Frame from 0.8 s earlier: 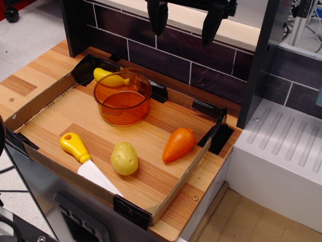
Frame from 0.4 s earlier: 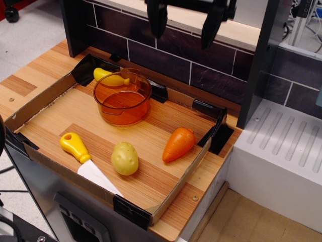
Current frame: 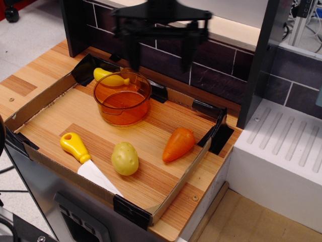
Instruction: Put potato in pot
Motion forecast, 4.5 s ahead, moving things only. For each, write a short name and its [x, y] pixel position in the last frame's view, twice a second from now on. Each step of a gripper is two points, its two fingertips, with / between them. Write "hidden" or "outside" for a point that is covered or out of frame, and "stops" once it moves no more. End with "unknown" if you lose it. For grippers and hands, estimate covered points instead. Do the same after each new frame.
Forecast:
yellow-green toy potato: [125, 158] [125, 158] [125, 158] [125, 158] [126, 162] [129, 133] [128, 83] [124, 68] [118, 90] [114, 93]
black robot gripper: [135, 71]/[185, 72] [105, 111]/[154, 112] [97, 140]/[143, 142] [99, 156]/[142, 158] [107, 165]/[143, 168] [111, 139]/[146, 140] [110, 91]/[145, 88] [108, 75]/[142, 70] [107, 79]/[144, 74] [102, 64]/[145, 56]

